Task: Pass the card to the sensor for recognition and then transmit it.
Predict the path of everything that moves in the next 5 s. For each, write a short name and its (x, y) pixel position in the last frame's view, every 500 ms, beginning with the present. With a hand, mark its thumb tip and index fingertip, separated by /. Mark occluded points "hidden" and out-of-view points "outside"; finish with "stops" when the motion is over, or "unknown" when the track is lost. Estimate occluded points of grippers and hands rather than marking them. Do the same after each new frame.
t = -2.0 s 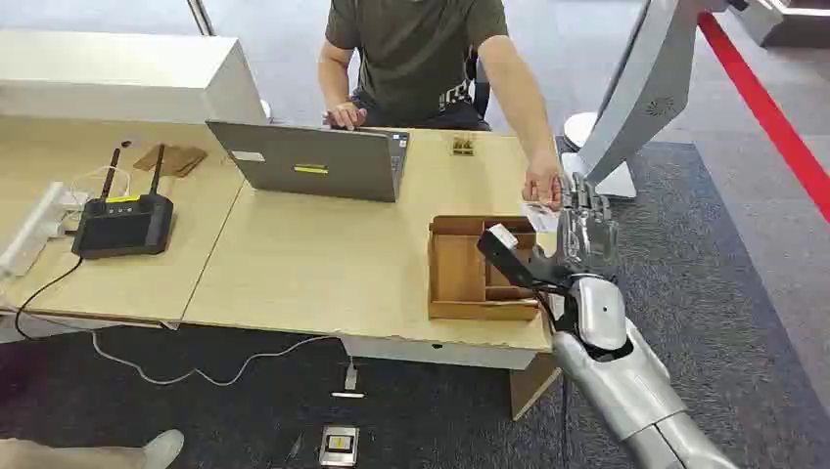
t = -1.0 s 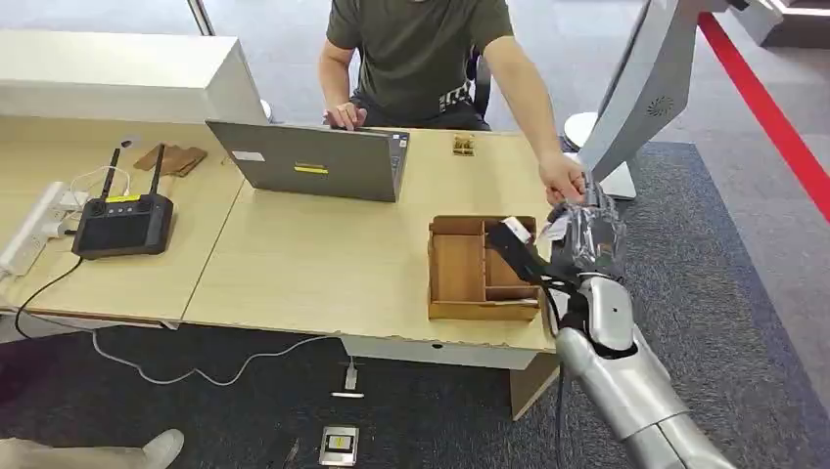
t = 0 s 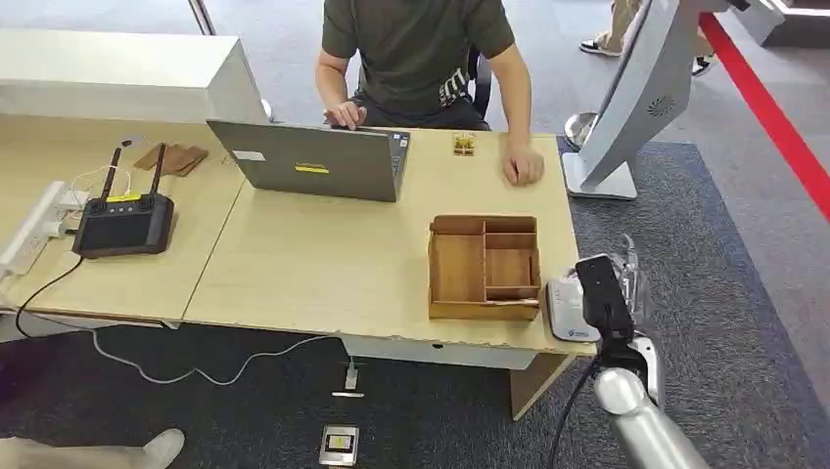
white ID card: (594, 276) (587, 294) (580, 299) (578, 283) (569, 253) (537, 228) (510, 208) (507, 212) (508, 199) (492, 147) (488, 131)
robot hand: (594, 281)/(595, 260) (587, 300)/(584, 279) (581, 307)/(576, 290) (580, 292)/(573, 275) (570, 260)/(562, 238) (539, 236)/(529, 214) (513, 217)/(502, 197) (510, 221)/(501, 201) (514, 220)/(510, 195) (515, 227)/(526, 181) (534, 230)/(554, 167)
human hand on the right: (506, 172)/(515, 183) (505, 171)/(514, 183) (504, 170)/(513, 182) (503, 170)/(512, 181) (496, 169)/(504, 184) (477, 168)/(484, 191) (464, 172)/(472, 198) (475, 191)/(491, 202) (484, 183)/(497, 193) (483, 136)/(492, 145) (485, 122)/(495, 127)

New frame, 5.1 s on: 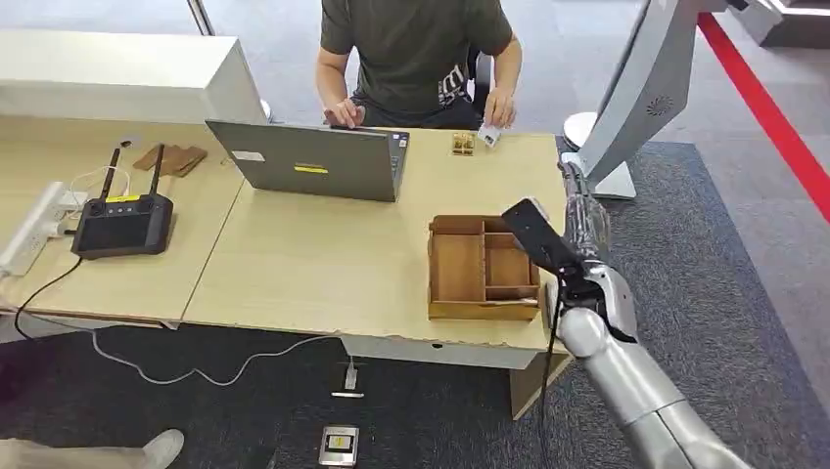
robot hand: (541, 231)/(562, 165) (514, 264)/(542, 172) (458, 325)/(449, 233) (472, 342)/(464, 266) (486, 336)/(488, 263) (485, 334)/(488, 262) (493, 336)/(499, 265) (511, 332)/(520, 262) (499, 331)/(505, 260) (497, 328)/(503, 258) (505, 327)/(513, 258)
human hand on the right: (486, 123)/(497, 127) (476, 131)/(485, 140) (475, 144)/(481, 158) stops

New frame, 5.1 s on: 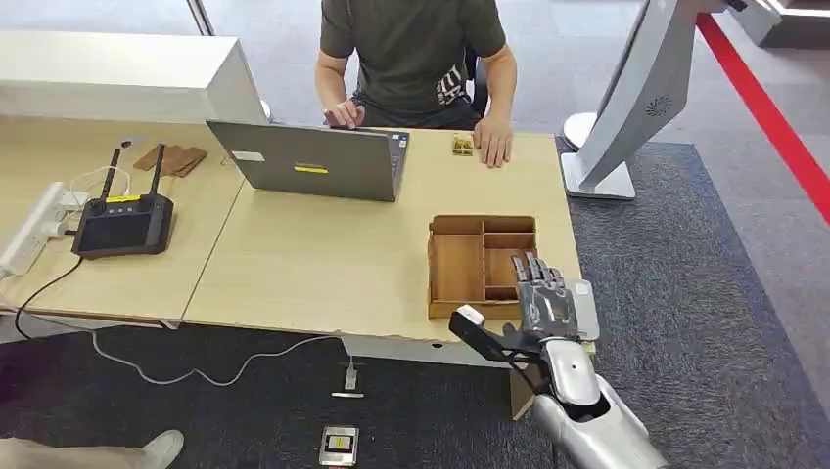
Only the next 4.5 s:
beige card: (512, 302) (514, 292) (516, 283) (520, 225) (507, 189) (487, 175) (467, 165) (447, 154) (440, 120) (425, 144)
wooden organizer box: (484, 267) (488, 276) (492, 285) stops
robot hand: (507, 326)/(515, 258) (514, 305)/(518, 258) (520, 283)/(521, 258) (531, 212)/(517, 209) (524, 175)/(507, 177) (506, 181)/(501, 161) (488, 196)/(496, 147) (469, 210)/(492, 132) (595, 247)/(645, 229) outside
human hand on the right: (476, 144)/(484, 163) (475, 144)/(483, 163) (475, 144)/(483, 162) (475, 144)/(482, 162) (461, 126)/(469, 135) (453, 128)/(461, 136) (448, 136)/(455, 147) (442, 144)/(449, 157) (442, 106)/(449, 119) (421, 133)/(429, 140)

